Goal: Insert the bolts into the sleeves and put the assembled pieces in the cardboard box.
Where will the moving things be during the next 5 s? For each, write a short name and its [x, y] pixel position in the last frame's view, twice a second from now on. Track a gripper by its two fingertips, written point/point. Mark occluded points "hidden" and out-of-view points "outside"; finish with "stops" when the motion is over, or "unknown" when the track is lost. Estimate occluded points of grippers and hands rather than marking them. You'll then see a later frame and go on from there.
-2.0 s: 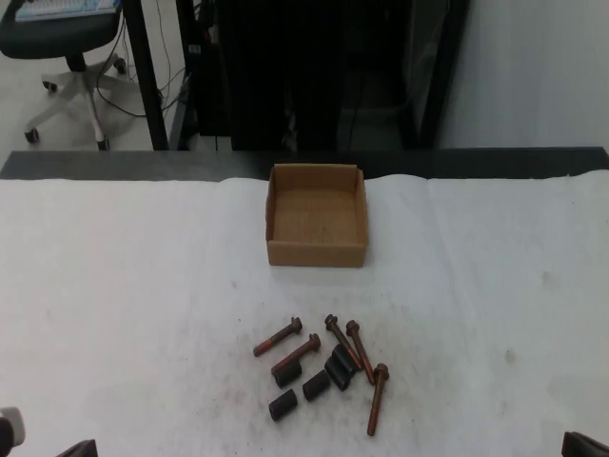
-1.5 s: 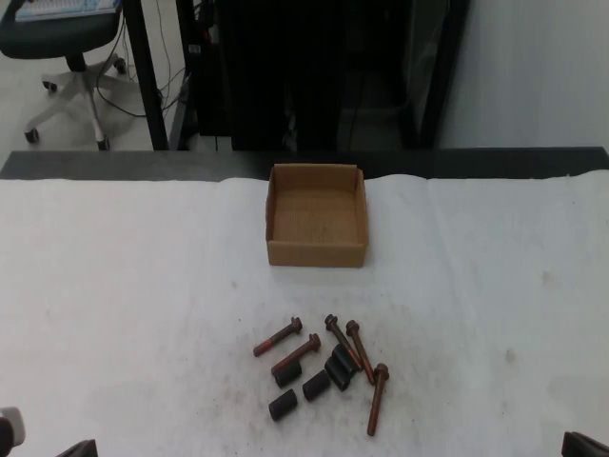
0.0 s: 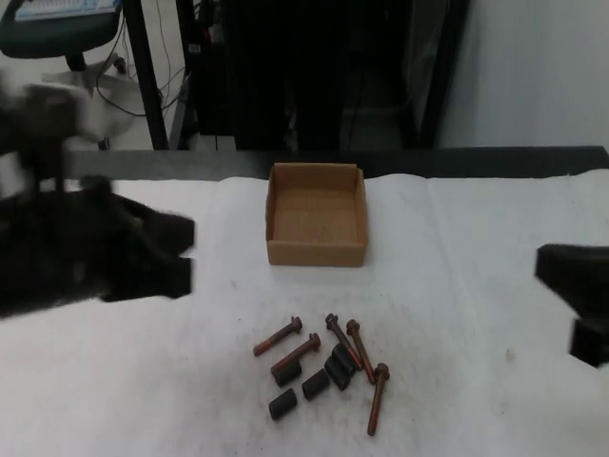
rusty bolt: [278, 337] [278, 337] [278, 337] [278, 337] [278, 337] [278, 337] [278, 337] [272, 273] [255, 206] [241, 277] [227, 349]
left gripper: [191, 225]/[191, 244] [229, 261]/[239, 280] [267, 298]/[286, 316] [274, 315]/[293, 332] [272, 326]/[290, 342] [271, 333]/[288, 348] [276, 333]/[286, 343] [270, 266]/[278, 272] [253, 194]/[262, 199] [240, 266]/[250, 272] [227, 337]/[237, 344]
right gripper: [541, 250]/[538, 271] [520, 256]/[519, 277] [499, 263]/[500, 283] [495, 264]/[497, 285] [495, 264]/[497, 285] [495, 265]/[497, 286] [498, 264]/[500, 285] [495, 265]/[497, 286] [487, 270]/[489, 292] [486, 275]/[488, 297] [485, 280]/[487, 302]

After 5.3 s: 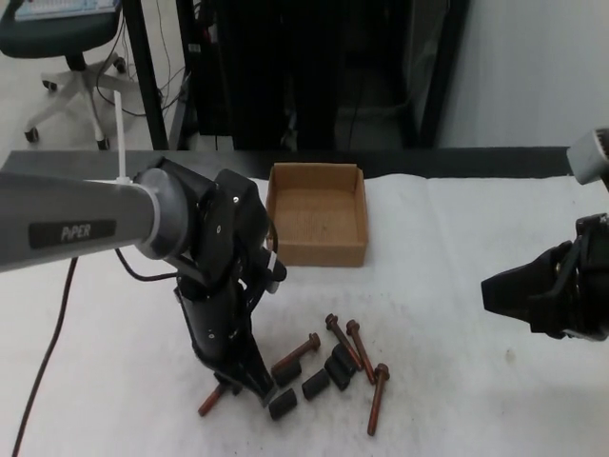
rusty bolt: [219, 392] [219, 391] [220, 389] [221, 390] [226, 346] [217, 219] [184, 149] [163, 202] [160, 234] stops
black sleeve: [337, 373] [337, 373] [337, 373] [337, 373] [337, 373] [337, 373] [337, 373] hidden [337, 373] hidden [342, 362]
left gripper: [220, 380]/[229, 387] [219, 378]/[230, 387] [219, 377]/[231, 386] [221, 381]/[231, 388] [224, 336]/[234, 343] [214, 201]/[225, 209] [184, 125]/[196, 136] [161, 185]/[173, 195] [162, 219]/[175, 229] stops
right gripper: [484, 284]/[486, 306] [484, 284]/[486, 306] [484, 284]/[486, 306] [484, 284]/[486, 306] [479, 269]/[480, 291] [411, 283]/[410, 306] [321, 345]/[316, 370] [317, 364]/[312, 390] [340, 349]/[334, 375] [335, 356]/[326, 380] [345, 355]/[338, 378]

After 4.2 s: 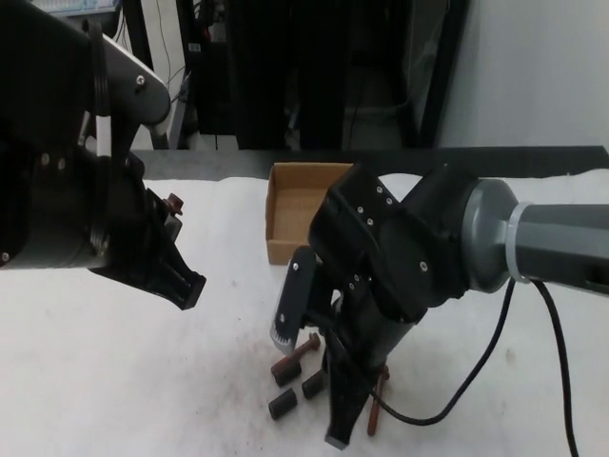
rusty bolt: [161, 231] [161, 231] [161, 231] [161, 231] [161, 231] [161, 233] [161, 234] [161, 235] [161, 235] [161, 235] [206, 128]
black sleeve: hidden hidden [342, 362] [341, 370] [341, 375] [341, 375] [340, 373] [340, 373] [340, 373] [341, 373] [344, 249]
left gripper: [163, 216]/[176, 227] [163, 216]/[176, 227] [163, 216]/[176, 227] [163, 216]/[176, 227] [163, 216]/[176, 227] [163, 218]/[176, 228] [163, 219]/[176, 229] [163, 220]/[176, 230] [163, 220]/[176, 230] [163, 220]/[176, 230] [207, 109]/[218, 122]
right gripper: [335, 348]/[327, 370] [335, 361]/[325, 386] [352, 350]/[346, 373] [348, 343]/[341, 364] [343, 335]/[336, 357] [344, 348]/[336, 371] [343, 358]/[333, 376] [344, 361]/[334, 378] [345, 365]/[335, 380] [345, 367]/[336, 381] [341, 243]/[339, 264]

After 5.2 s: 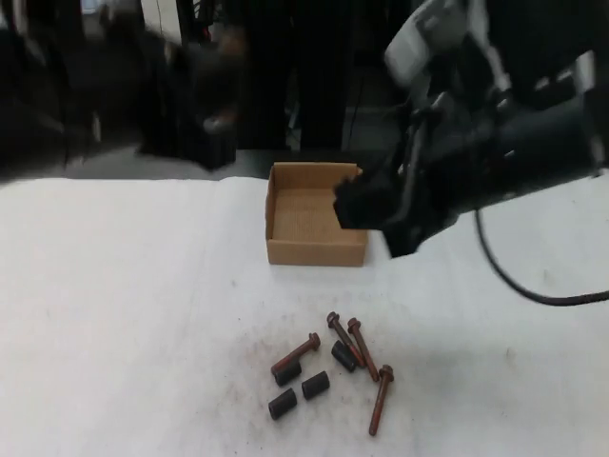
rusty bolt: [226, 84] [298, 34] [292, 11] [304, 48] [305, 54] [310, 57] [319, 62] [318, 66] [316, 69] [315, 79] [315, 104]
black sleeve: [345, 197] [320, 176] [329, 143] [310, 169] [310, 162] [310, 154] [308, 145] [311, 145] [314, 146] [314, 133] [314, 122]
left gripper: [226, 63]/[236, 76] [301, 4]/[305, 14] [292, 0]/[295, 1] [311, 12]/[314, 25] [313, 16]/[316, 30] [319, 20]/[322, 34] [328, 24]/[331, 39] [327, 28]/[329, 42] [325, 31]/[327, 46] [328, 42]/[331, 59] [328, 54]/[334, 75]
right gripper: [340, 191]/[341, 215] [314, 168]/[313, 193] [324, 139]/[318, 169] [306, 165]/[300, 192] [305, 157]/[300, 183] [305, 148]/[300, 174] [303, 140]/[298, 167] [305, 139]/[300, 165] [308, 138]/[302, 163] [307, 124]/[302, 149] [306, 113]/[302, 138]

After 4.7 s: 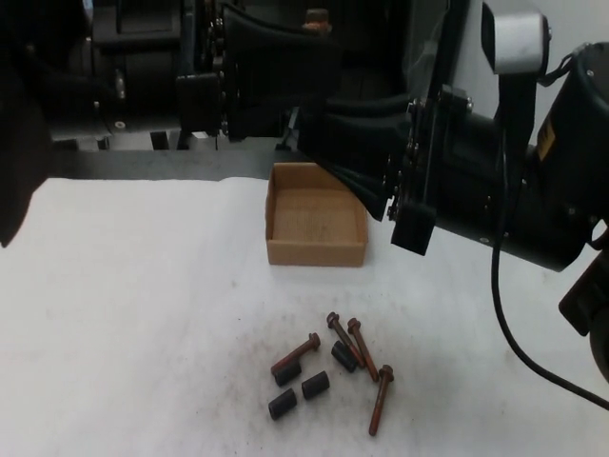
rusty bolt: [316, 87] [315, 120] [319, 126] [324, 133] [328, 139] [325, 177] [322, 214] [322, 222] [322, 222] [322, 222] hidden
black sleeve: [314, 122] [314, 122] [318, 124] [322, 126] [326, 129] [323, 168] [320, 208] [321, 218] [321, 218] [321, 218] hidden
left gripper: [331, 51]/[335, 70] [325, 57]/[333, 80] [272, 106]/[279, 128] [219, 154]/[225, 175] [166, 203]/[170, 223] [149, 220]/[156, 247] [133, 237]/[141, 270] [153, 251]/[165, 284] [239, 317]/[255, 338] [290, 316]/[309, 334] [297, 345]/[315, 364]
right gripper: [306, 113]/[302, 138] [306, 113]/[302, 138] [311, 115]/[307, 137] [316, 116]/[312, 136] [321, 118]/[317, 134] [319, 134]/[308, 147] [317, 150]/[299, 159] [321, 119]/[302, 133] [410, 128]/[411, 155] [517, 218]/[523, 247] [552, 241]/[558, 271]

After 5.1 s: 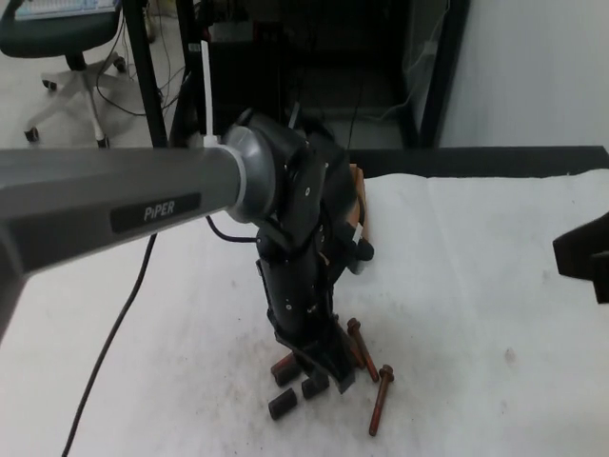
rusty bolt: [296, 354] [296, 354] [296, 354] [296, 353] [296, 352] [296, 350] [305, 244] [202, 238] [153, 252] [146, 272] [139, 292]
left gripper: [297, 353]/[315, 372] [302, 350]/[319, 364] [290, 349]/[304, 364] [287, 342]/[301, 357] [292, 344]/[302, 355] [296, 344]/[304, 352] [304, 235]/[312, 242] [201, 226]/[213, 235] [153, 238]/[167, 249] [147, 257]/[162, 268] [141, 276]/[156, 287]
right gripper: [556, 242]/[561, 271] [570, 263]/[577, 293] [571, 266]/[578, 297] [568, 260]/[576, 290] [568, 258]/[576, 288] [572, 254]/[579, 284] [555, 243]/[561, 270] [416, 276]/[413, 299] [354, 296]/[346, 316] [347, 305]/[337, 322] [340, 313]/[328, 328]

